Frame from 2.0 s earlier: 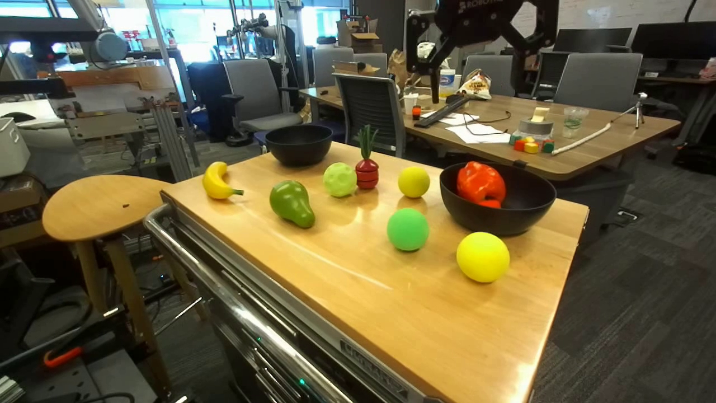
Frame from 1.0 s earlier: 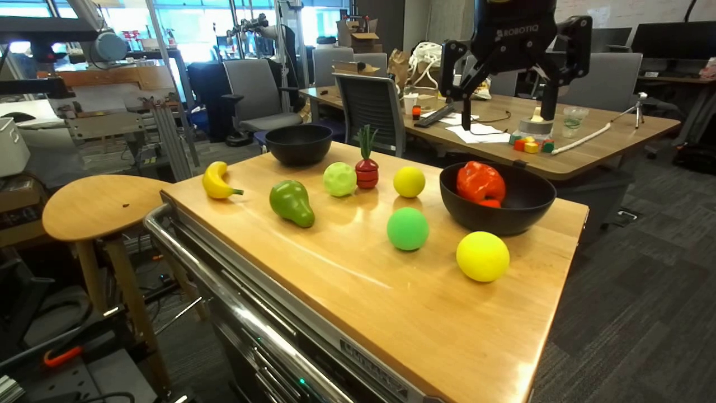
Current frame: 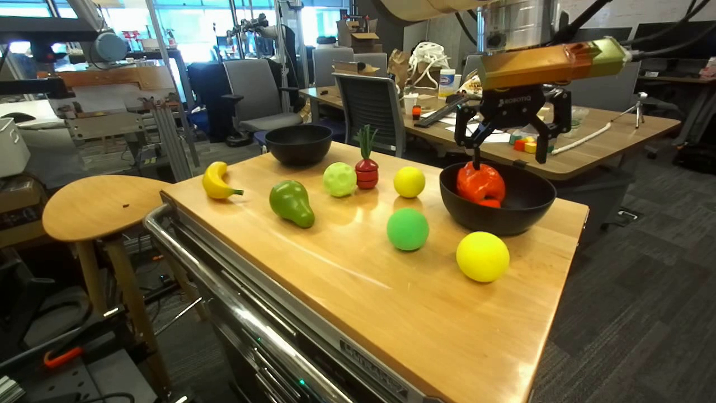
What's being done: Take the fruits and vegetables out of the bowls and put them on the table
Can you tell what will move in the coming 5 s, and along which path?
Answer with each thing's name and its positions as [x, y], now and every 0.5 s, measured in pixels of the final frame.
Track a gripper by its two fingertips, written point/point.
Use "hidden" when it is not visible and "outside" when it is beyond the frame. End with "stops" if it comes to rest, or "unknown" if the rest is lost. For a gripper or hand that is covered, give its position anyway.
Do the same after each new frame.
large red tomato: [481, 185] [484, 186] [490, 186] [488, 187] [487, 184] [491, 147] [459, 100] [357, 134] [327, 182] [334, 212] [332, 220]
gripper: [538, 162]/[479, 169] [530, 179]/[473, 184] [523, 189]/[468, 196] [514, 196]/[463, 204] [509, 194]/[467, 203] [530, 160]/[487, 175] [485, 95]/[446, 118] [369, 146]/[322, 159] [349, 198]/[297, 213] [364, 223]/[313, 240] [374, 194]/[317, 214]

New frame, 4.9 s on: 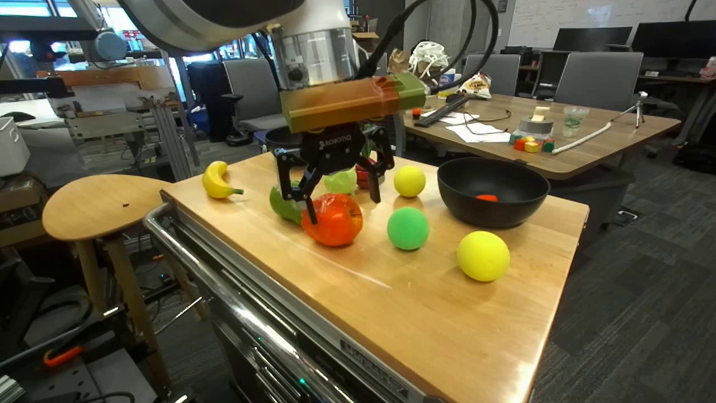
gripper: [372, 204]/[315, 223] [416, 64]/[359, 92] [439, 51]/[376, 76] [398, 31]/[341, 41] [406, 32]/[349, 37] [448, 77]/[383, 62] [456, 91]/[390, 73] [492, 107]/[431, 91] [518, 151]/[476, 135] [536, 182]/[480, 159] [529, 209]/[480, 191]

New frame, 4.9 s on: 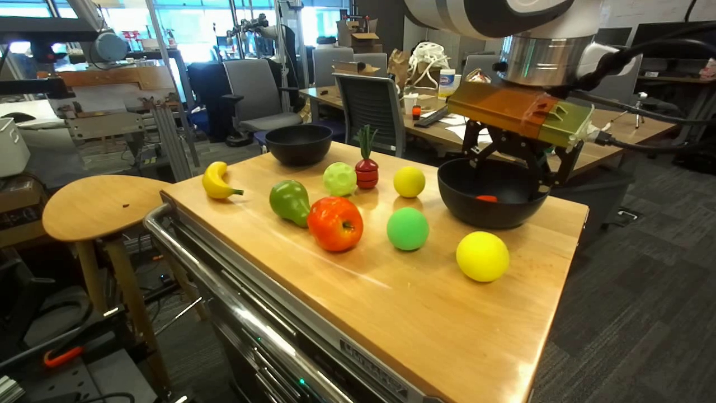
small red strawberry: [486, 206] [496, 211] [491, 210] [483, 208] [476, 206] [472, 204] [467, 203] [467, 204] [456, 200] [450, 176] [437, 135]
large black bowl: [493, 193] [501, 197] [499, 197] [497, 197] [495, 197] [494, 196] [490, 194] [483, 194] [475, 193] stops
gripper: [530, 202]/[480, 182] [527, 221]/[482, 207] [520, 220]/[482, 207] [509, 218]/[463, 198] [502, 225]/[460, 203] [489, 226]/[458, 208] [482, 223]/[464, 213] [479, 225]/[453, 209] [458, 223]/[433, 207] [458, 209]/[436, 197] [455, 125]/[424, 121]

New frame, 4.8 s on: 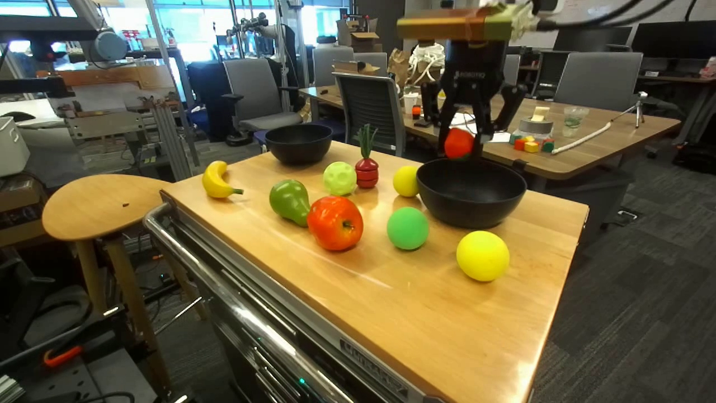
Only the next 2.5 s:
large red tomato: [336, 224] [336, 224] [336, 224] [324, 231] [309, 232] [301, 232]
small red strawberry: [459, 143] [405, 123] [389, 178] [376, 202] stops
gripper: [473, 162]/[443, 156] [418, 132]/[389, 126] [400, 192]/[373, 185] [396, 216]/[349, 212] [357, 178]/[299, 188] unknown

